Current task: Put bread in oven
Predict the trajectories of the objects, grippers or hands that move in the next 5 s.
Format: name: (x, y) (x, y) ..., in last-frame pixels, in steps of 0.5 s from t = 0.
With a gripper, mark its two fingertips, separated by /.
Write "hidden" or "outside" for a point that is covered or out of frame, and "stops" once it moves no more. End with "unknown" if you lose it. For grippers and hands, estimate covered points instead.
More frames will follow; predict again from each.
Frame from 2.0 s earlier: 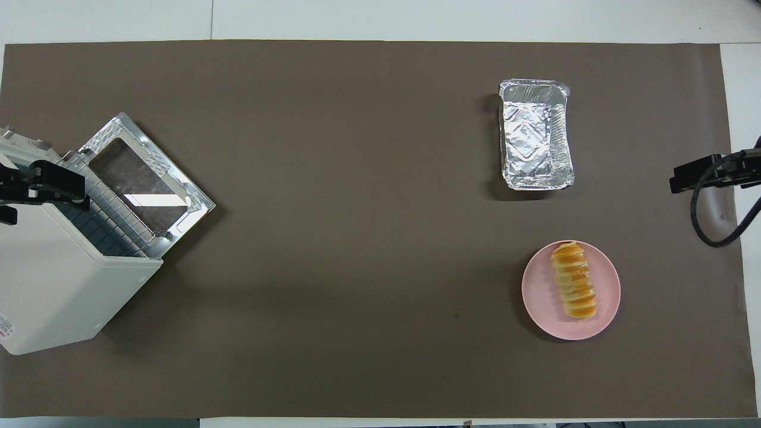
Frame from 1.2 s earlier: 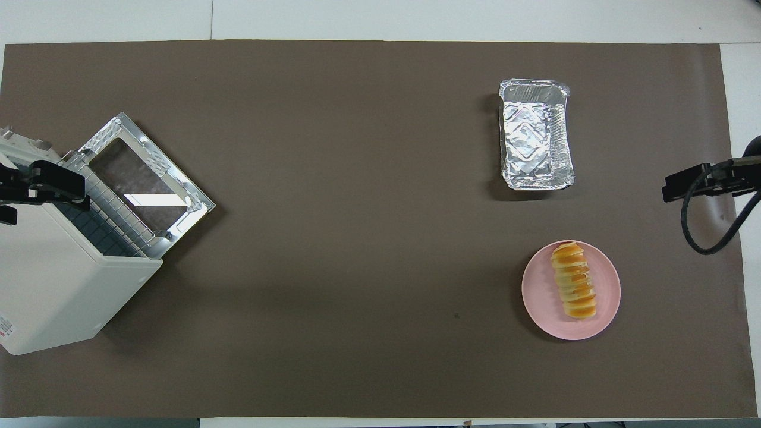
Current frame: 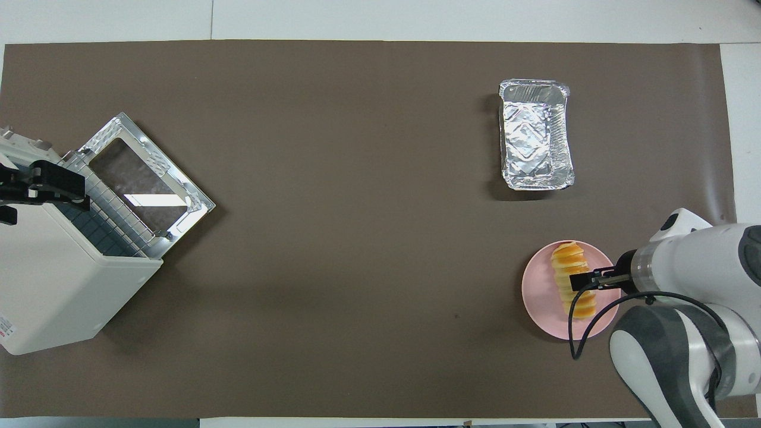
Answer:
ridged golden bread: (573, 281) (573, 281) (573, 281) (572, 280) (577, 265) (590, 211) (573, 159) (551, 131) (535, 126) (531, 132) (528, 133)
robot's right gripper: (625, 273)/(578, 280) (598, 276)/(556, 287) (591, 272)/(552, 285) (579, 274)/(564, 279) (579, 268)/(574, 269) (595, 212)/(589, 213) (580, 150)/(574, 151) (550, 122)/(545, 123) (540, 117)/(535, 118) (535, 128)/(530, 129) (552, 127)/(523, 131)

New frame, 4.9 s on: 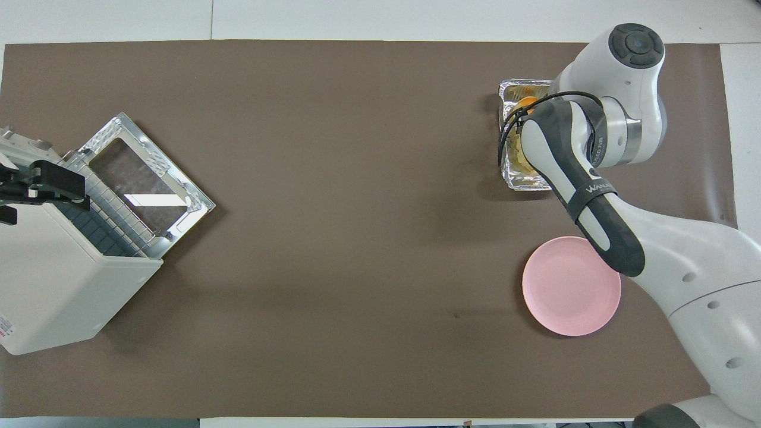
ridged golden bread: (528, 133) (526, 133) (526, 133) (526, 133) (526, 133) (525, 134) (510, 133) (404, 157) (357, 183) (343, 194) (345, 196)
aluminium foil tray: (535, 134) (535, 134) (535, 134) (535, 134) (534, 134) (532, 137) (515, 137) (402, 158) (353, 185) (340, 198) (344, 199)
robot's right gripper: (547, 128)/(524, 131) (583, 119)/(539, 123) (595, 116)/(553, 122) (591, 126)/(553, 132) (564, 133)/(557, 133) (559, 134)/(559, 134) (547, 127)/(546, 128) (441, 153)/(440, 153) (381, 176)/(380, 176) (373, 193)/(372, 193) (386, 195)/(367, 194)

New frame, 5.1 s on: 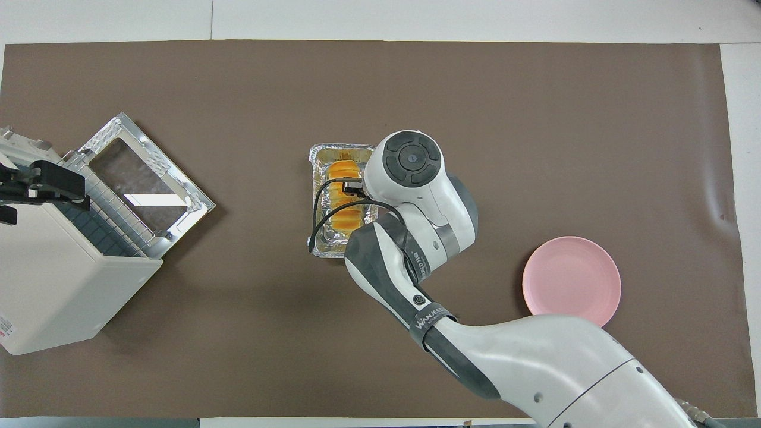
ridged golden bread: (345, 196) (345, 196) (345, 196) (345, 196) (345, 196) (345, 196) hidden (345, 196) (345, 196) (347, 196) (291, 169)
aluminium foil tray: (345, 200) (345, 200) (345, 200) (345, 200) (345, 200) (345, 200) (345, 200) (345, 200) (345, 200) (348, 201) (286, 174)
robot's left gripper: (81, 203)/(11, 216) (81, 203)/(11, 216) (81, 203)/(11, 216) (182, 181)/(117, 183) (371, 162)/(317, 168) (387, 168)/(342, 171) (394, 193)/(352, 196) (397, 204)/(363, 206) (386, 204)/(366, 206) (375, 203)/(375, 203) (342, 152)/(341, 152)
robot's right gripper: (391, 194)/(364, 192) (465, 155)/(419, 145) (621, 138)/(568, 139) (709, 163)/(647, 170) (741, 205)/(674, 214) (744, 199)/(676, 207) (750, 199)/(682, 206) (760, 201)/(691, 208) stops

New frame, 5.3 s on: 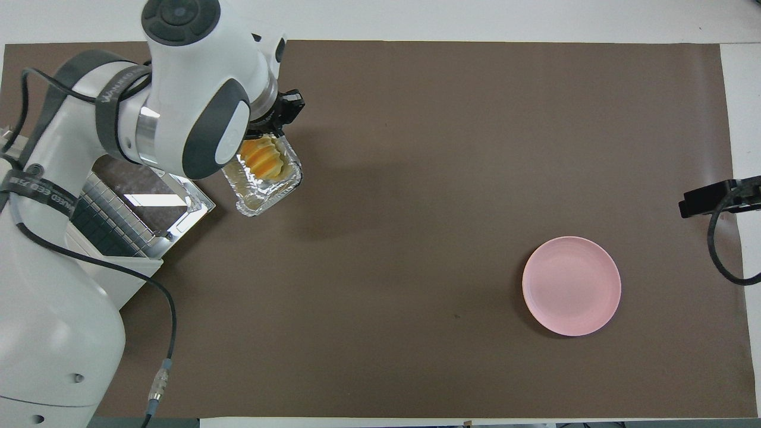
ridged golden bread: (254, 152) (170, 165) (115, 186) (89, 207) (81, 212) stops
aluminium foil tray: (246, 157) (162, 169) (109, 191) (84, 206) (76, 208) stops
robot's left gripper: (273, 130)/(272, 130) (191, 142)/(190, 142) (137, 161)/(137, 161) (108, 191)/(107, 192) (105, 193)/(104, 193) (112, 170)/(82, 187) (111, 134)/(54, 150) (84, 175)/(17, 179) (92, 188)/(25, 189) (86, 189)/(20, 190) (84, 191)/(17, 192)

